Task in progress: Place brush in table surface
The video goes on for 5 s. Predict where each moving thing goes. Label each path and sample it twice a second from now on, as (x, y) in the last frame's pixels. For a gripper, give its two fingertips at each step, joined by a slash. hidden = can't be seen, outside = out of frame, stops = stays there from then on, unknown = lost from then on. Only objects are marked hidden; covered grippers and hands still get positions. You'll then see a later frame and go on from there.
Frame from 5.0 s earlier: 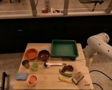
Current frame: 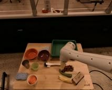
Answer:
green chili pepper: (65, 74) (65, 74) (65, 74) (65, 74) (65, 74) (65, 74) (65, 74) (64, 71) (63, 73) stops
robot's right gripper: (61, 69)/(61, 57) (61, 69)/(60, 58) (60, 70)/(60, 59) (60, 70)/(59, 59) (60, 71)/(60, 60) (60, 69)/(59, 62) (60, 69)/(60, 62) (60, 66)/(60, 64) (59, 66)/(59, 65) (59, 68)/(58, 63) (59, 68)/(59, 62)

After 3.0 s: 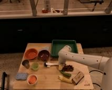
green chili pepper: (65, 74) (64, 71) (63, 73) stops
robot's right gripper: (60, 69)/(60, 62) (60, 66)/(60, 64) (59, 66)/(59, 65) (59, 68)/(58, 63) (59, 68)/(59, 62) (59, 65)/(59, 64) (59, 67)/(59, 62) (59, 70)/(59, 59) (59, 70)/(59, 59) (59, 70)/(59, 59) (58, 69)/(58, 59)

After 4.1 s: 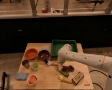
white dish brush with black bristles: (55, 64) (55, 64) (55, 64) (55, 64) (55, 65) (55, 65) (55, 64) (55, 62) (54, 61) (52, 61) (51, 61)
robot's right gripper: (59, 70)/(59, 59) (59, 70)/(59, 59) (58, 69)/(58, 59) (56, 69)/(56, 61) (56, 67)/(56, 64) (56, 66)/(56, 65) (56, 65)/(56, 64) (56, 63)/(55, 62) (55, 61)/(54, 61) (53, 62)/(53, 61) (51, 62)/(51, 62)

